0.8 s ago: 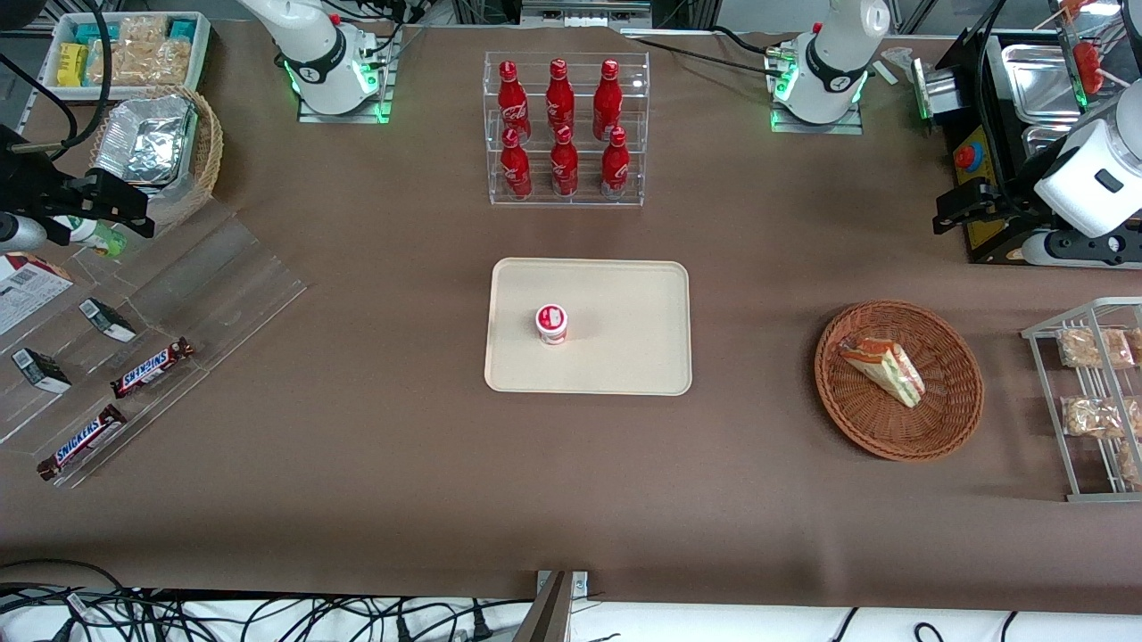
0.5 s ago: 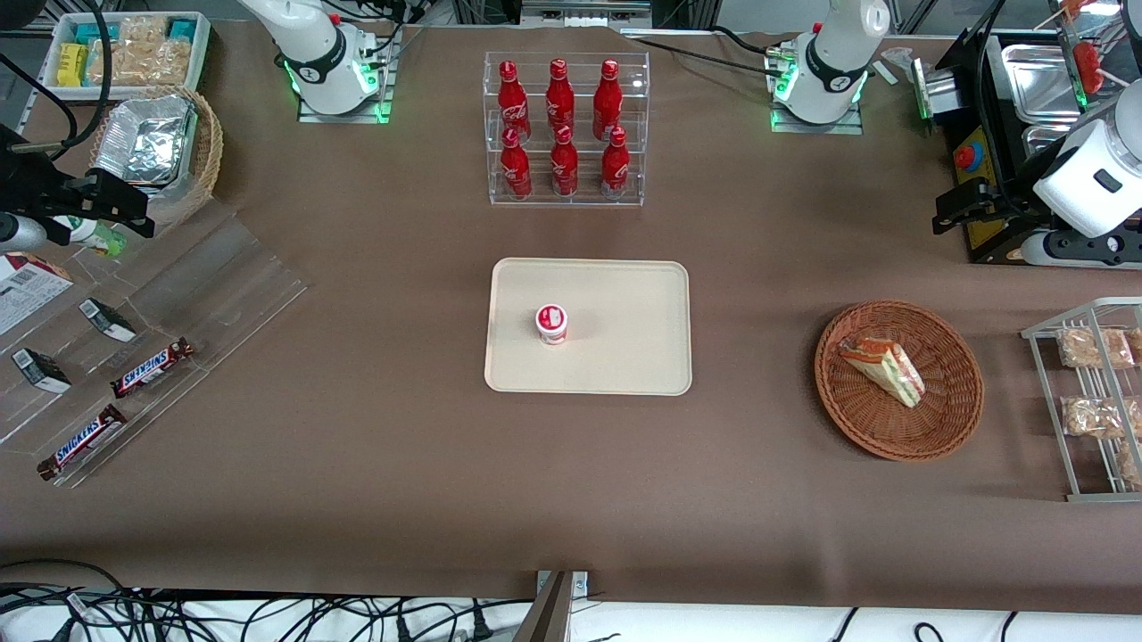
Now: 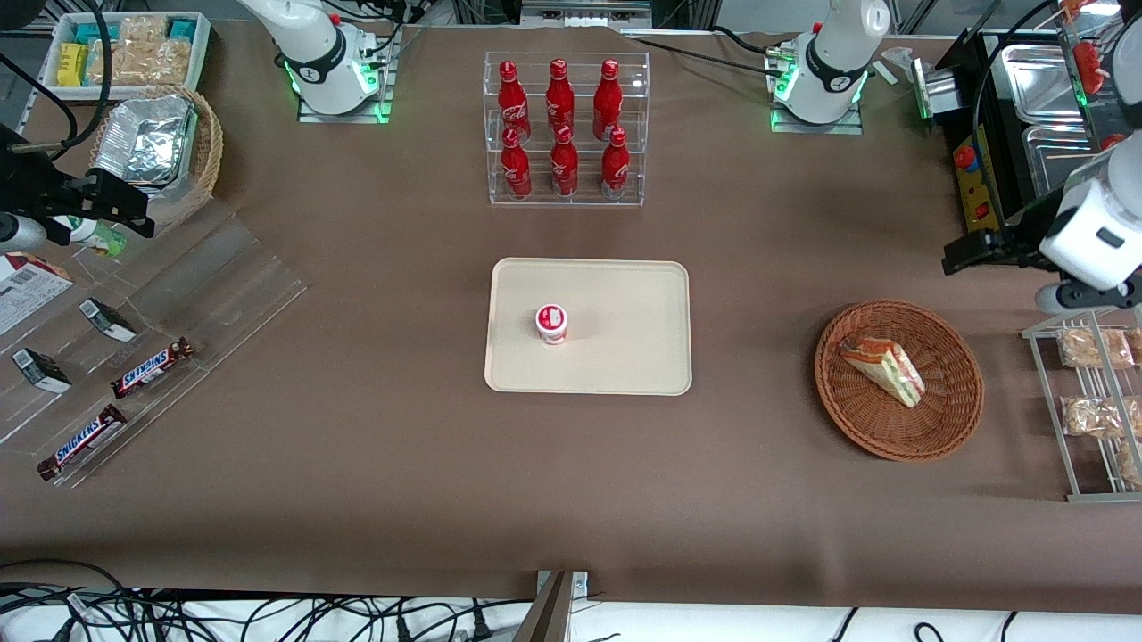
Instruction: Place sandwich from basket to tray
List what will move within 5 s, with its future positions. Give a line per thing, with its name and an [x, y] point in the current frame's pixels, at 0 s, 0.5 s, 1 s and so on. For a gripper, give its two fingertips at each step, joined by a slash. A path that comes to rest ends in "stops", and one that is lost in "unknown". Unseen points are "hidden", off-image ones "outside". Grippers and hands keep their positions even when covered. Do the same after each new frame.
wrapped triangular sandwich: [887, 369] [887, 369] [887, 369] [887, 369] [887, 369] [887, 369] [887, 370] [900, 372] [910, 367] [867, 347] [788, 325]
gripper: [946, 266]/[1015, 260] [925, 329]/[981, 307] [896, 360]/[938, 329] [889, 375]/[922, 340] [884, 381]/[915, 345] [868, 376]/[899, 341] [869, 369]/[888, 348] [883, 367]/[891, 359] [905, 355]/[914, 349] [875, 318]/[887, 314] [772, 281]/[786, 280]

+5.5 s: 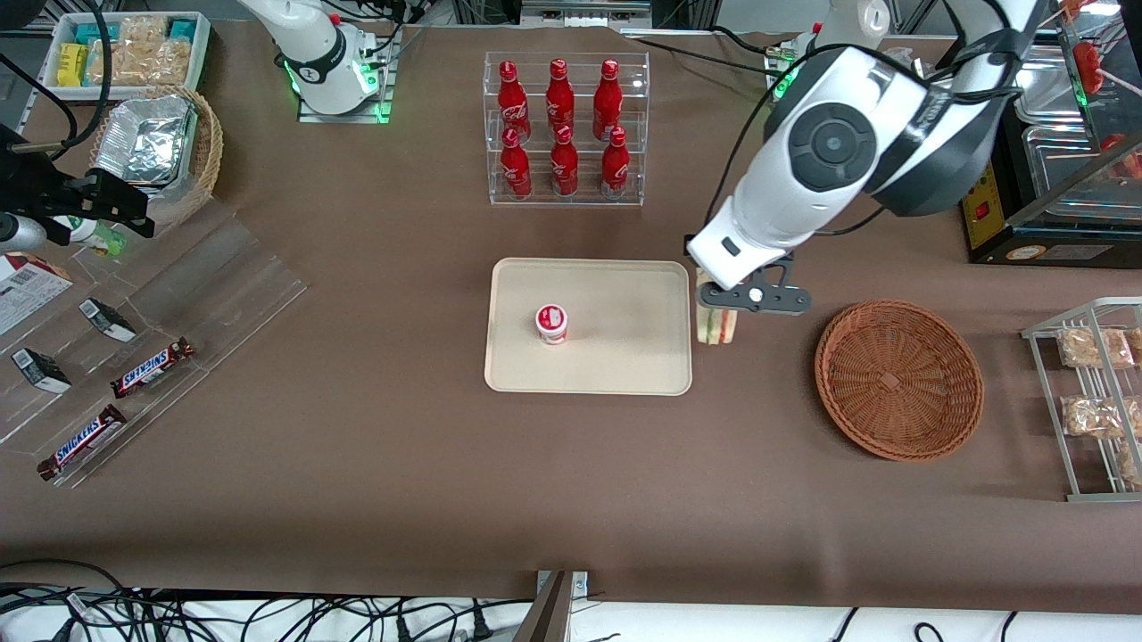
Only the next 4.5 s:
wrapped triangular sandwich: [716, 305] [674, 311] [653, 314] [643, 313] stops
gripper: [712, 269]/[724, 270] [665, 279]/[677, 280] [641, 293]/[651, 293] [635, 293]/[645, 293] [630, 291]/[643, 291] [614, 296]/[658, 297] [656, 332]/[710, 322] [743, 346]/[801, 327] [796, 331]/[857, 317] [898, 278]/[968, 272]

